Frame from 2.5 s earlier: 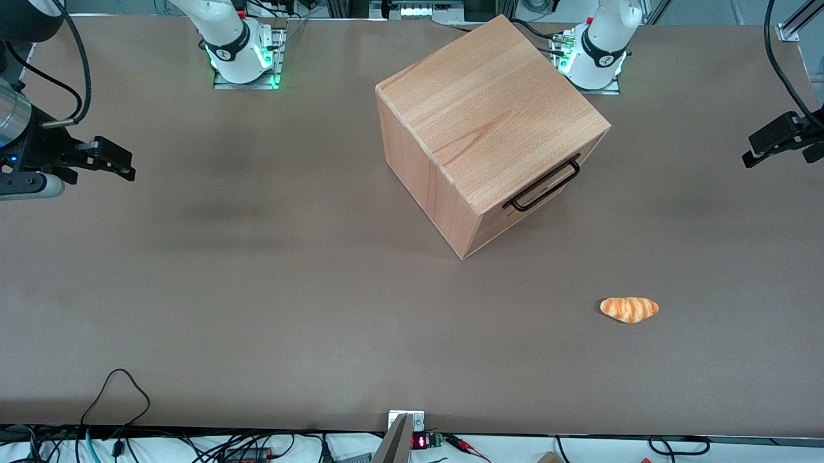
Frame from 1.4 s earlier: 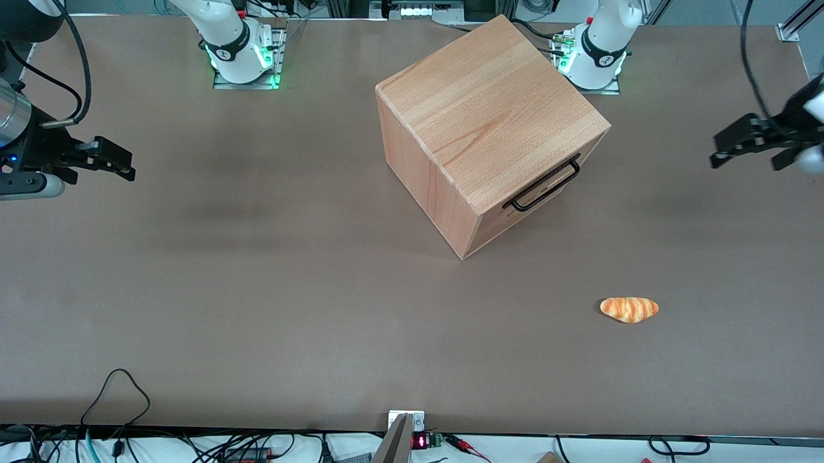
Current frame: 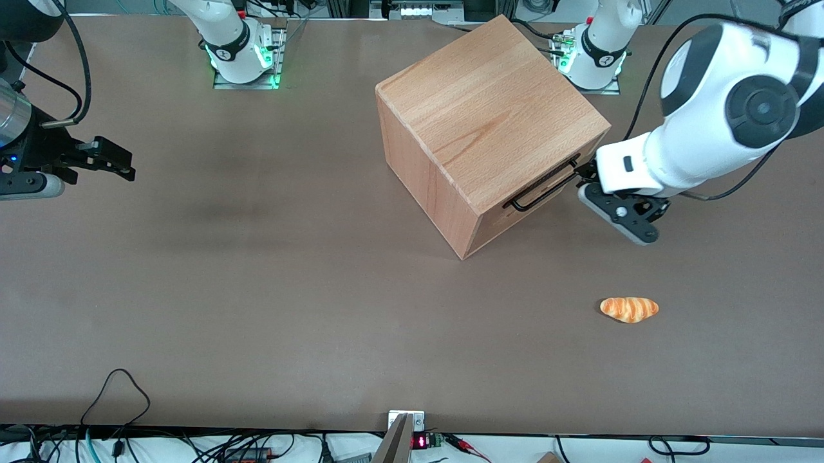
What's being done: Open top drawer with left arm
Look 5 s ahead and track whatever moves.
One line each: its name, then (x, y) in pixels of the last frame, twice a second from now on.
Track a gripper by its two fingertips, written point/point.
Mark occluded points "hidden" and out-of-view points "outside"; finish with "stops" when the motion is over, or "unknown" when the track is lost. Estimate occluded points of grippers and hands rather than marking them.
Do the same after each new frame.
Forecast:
wooden drawer with black handle: (502, 149) (502, 149) (502, 149) (502, 149) (502, 149) (505, 152) (508, 155) (519, 166) (529, 178) (538, 188) (547, 198)
gripper: (582, 185)/(621, 213) (557, 191)/(590, 222) (552, 191)/(580, 223) (549, 191)/(574, 224) (549, 191)/(571, 226) (547, 192)/(568, 227) (553, 196)/(573, 231) (565, 208)/(586, 242) (574, 220)/(597, 254) (582, 232)/(605, 266) (592, 244)/(617, 277)

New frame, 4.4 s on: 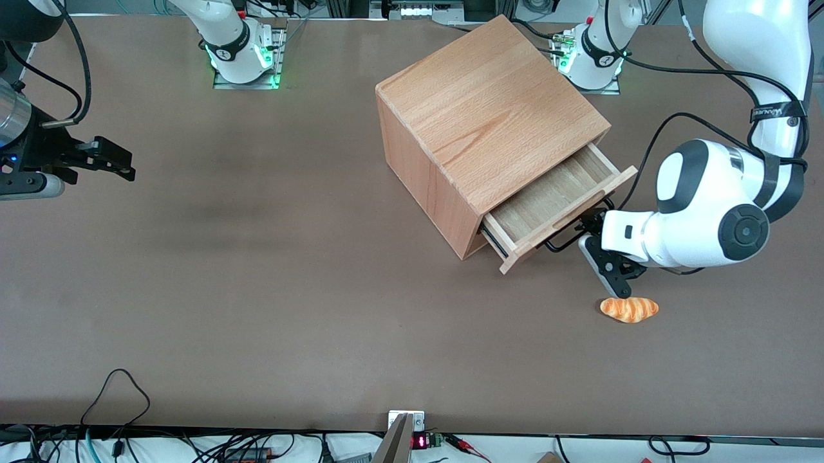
wooden drawer with black handle: (536, 185) (545, 196) (553, 204) (560, 212) stops
gripper: (580, 229)/(603, 263) (590, 242)/(615, 275) (597, 251)/(623, 284) (603, 258)/(629, 291) (609, 262)/(635, 296) (608, 254)/(633, 287) (614, 253)/(639, 287) (620, 253)/(647, 288) (653, 247)/(685, 283) (701, 232)/(744, 263) (747, 221)/(799, 237)

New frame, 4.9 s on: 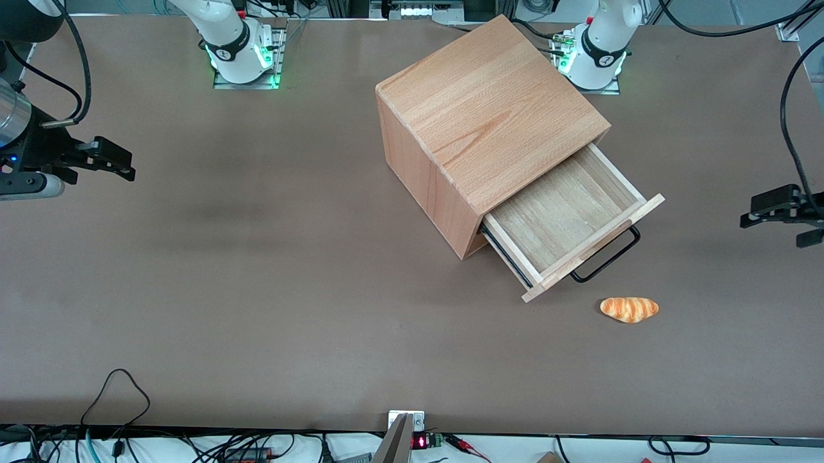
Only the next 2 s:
gripper: (742, 223)/(794, 242) (745, 208)/(801, 214) (750, 179)/(809, 178) (747, 156)/(805, 152) (747, 153)/(804, 150)

